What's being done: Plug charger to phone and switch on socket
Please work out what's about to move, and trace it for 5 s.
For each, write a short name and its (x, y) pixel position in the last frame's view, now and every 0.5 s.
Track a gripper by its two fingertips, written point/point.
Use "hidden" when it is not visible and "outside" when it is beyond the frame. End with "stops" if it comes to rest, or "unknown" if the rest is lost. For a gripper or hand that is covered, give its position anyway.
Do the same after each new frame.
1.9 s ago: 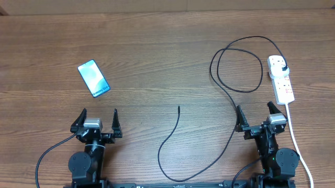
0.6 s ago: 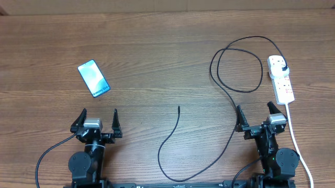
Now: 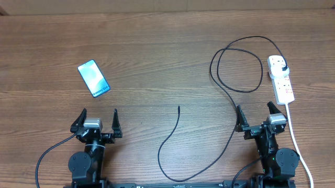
robot's left gripper: (87, 110)/(115, 110) (87, 110)/(115, 110) (87, 110)/(115, 110) (87, 110)/(115, 110) (87, 110)/(115, 110) (87, 110)/(115, 110) (87, 110)/(115, 110) (87, 110)/(115, 110) (87, 110)/(115, 111) (80, 110)/(110, 109) (74, 107)/(105, 104)

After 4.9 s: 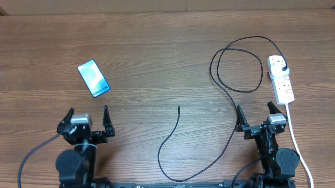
robot's left gripper: (74, 109)/(106, 106) (70, 91)/(101, 89) (69, 82)/(99, 77) (76, 86)/(105, 81) (79, 84)/(107, 76) (77, 80)/(102, 68) (83, 88)/(103, 80) (82, 83)/(105, 73) (81, 80)/(104, 70) (83, 84)/(104, 74) (80, 85)/(101, 74)

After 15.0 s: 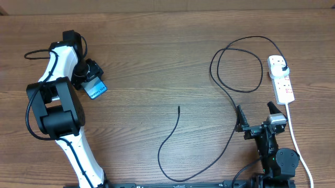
blue Galaxy smartphone: (90, 81) (90, 81) (90, 81) (90, 81) (89, 81) (88, 80) (87, 78) (85, 68) (107, 60) (129, 50) (132, 50)
robot's left gripper: (85, 88)/(99, 78) (85, 88)/(99, 78) (85, 88)/(98, 78) (85, 88)/(98, 78) (85, 88)/(99, 78) (84, 90)/(98, 80) (82, 85)/(96, 75) (81, 75)/(95, 64) (107, 65)/(118, 52) (128, 57)/(132, 39) (132, 58)/(133, 38)

